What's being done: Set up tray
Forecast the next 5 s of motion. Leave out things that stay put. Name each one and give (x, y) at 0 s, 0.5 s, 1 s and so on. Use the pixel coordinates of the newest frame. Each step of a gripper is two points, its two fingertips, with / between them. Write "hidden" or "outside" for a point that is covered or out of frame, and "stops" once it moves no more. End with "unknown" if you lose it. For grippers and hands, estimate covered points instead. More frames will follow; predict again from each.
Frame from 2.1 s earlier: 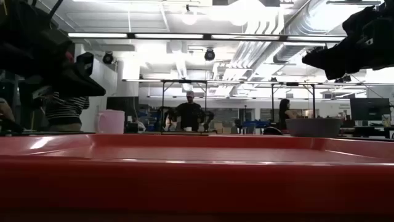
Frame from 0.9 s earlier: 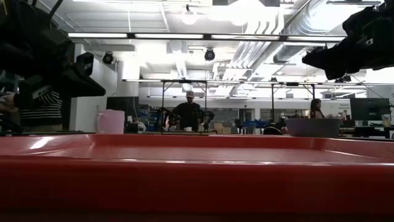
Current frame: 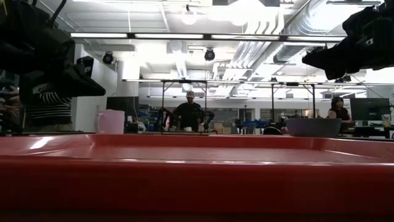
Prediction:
robot's left gripper: (104, 93)/(102, 94) (104, 93)/(103, 92) (116, 59)/(116, 57) (118, 32)/(118, 31) (74, 36)/(75, 36) (72, 81)/(73, 81) (82, 96)/(92, 99) (80, 100)/(100, 104) (86, 114)/(106, 119) (86, 119)/(106, 124) (88, 119)/(101, 123)
robot's right gripper: (305, 60)/(305, 60) (305, 60)/(305, 60) (305, 60)/(305, 60) (305, 60)/(305, 60) (305, 60)/(305, 60) (305, 60)/(305, 60) (305, 60)/(305, 60) (305, 59)/(305, 59) (308, 49)/(308, 49) (310, 42)/(310, 42) (311, 41)/(311, 41)

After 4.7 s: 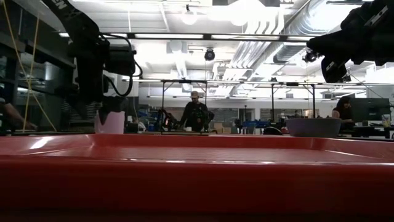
pink mug: (111, 123) (114, 122) (115, 121) (120, 112) (137, 80) (164, 36) (207, 58) (251, 81) (279, 98) (287, 106) (294, 114)
robot's left gripper: (87, 119)/(105, 124) (88, 121)/(97, 124) (92, 122)/(94, 122) (93, 114)/(94, 115) (125, 79)/(126, 79) (152, 53)/(153, 53) (183, 55)/(184, 55) (235, 63)/(236, 62) (259, 96)/(260, 96) (260, 104)/(261, 104) (265, 117)/(266, 117)

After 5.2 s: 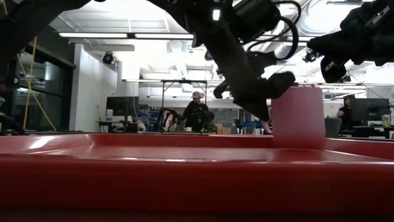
pink mug: (297, 118) (307, 118) (314, 121) stops
robot's left gripper: (266, 118)/(267, 118) (272, 126)/(276, 127) (270, 122)/(282, 125) (252, 110)/(260, 115) (218, 31)/(225, 33) outside outside outside (110, 6)/outside (110, 4)/outside (110, 3)/outside
robot's right gripper: (311, 42)/(311, 42) (311, 42)/(311, 42) (311, 42)/(311, 42) (311, 40)/(311, 40) (317, 6)/(317, 6) outside (314, 5)/(314, 5) outside (270, 14)/(270, 14) (227, 30)/(227, 30) (203, 27)/(203, 27)

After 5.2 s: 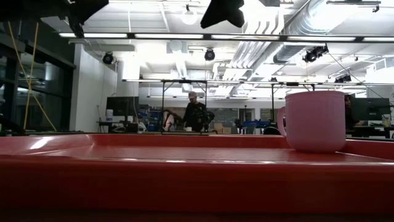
robot's right gripper: (200, 24)/(200, 24) (192, 28)/(193, 28) (188, 36)/(188, 36) (196, 61)/(196, 61) (206, 116)/(214, 114) (213, 134)/(221, 129) (216, 146)/(225, 140) (228, 144)/(235, 136) (229, 144)/(236, 137) (231, 144)/(238, 137) (232, 150)/(238, 142)

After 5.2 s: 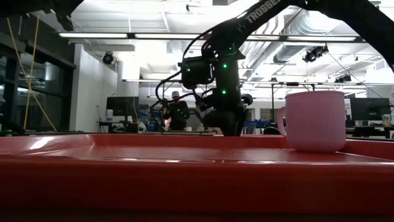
salmon-pink plate: (251, 137) (251, 137) (251, 136) (246, 132) (229, 115) (204, 96) (182, 123) (183, 131) stops
robot's right gripper: (233, 150)/(239, 142) (235, 150)/(240, 144) (238, 149)/(239, 148) (236, 143)/(237, 143) (209, 103)/(209, 103) (196, 57)/(196, 57) (174, 24)/(174, 24) (188, 28)/(188, 28) (219, 57)/(219, 57) (244, 20)/(244, 20) (267, 50)/(267, 50)

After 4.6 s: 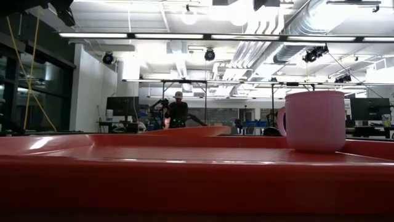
salmon-pink plate: (184, 132) (184, 132) (184, 132) (184, 132) (184, 132) (184, 132) (184, 132) (184, 132) (184, 132) (184, 132) (184, 123)
robot's right gripper: (254, 13)/(254, 13) (257, 61)/(257, 61) (246, 82)/(246, 83) (250, 91)/(256, 99) (237, 109)/(244, 118) (222, 122)/(230, 130) (220, 124)/(228, 132) (218, 126)/(225, 134) (210, 131)/(217, 140) (212, 134)/(213, 135) (209, 122)/(209, 122)

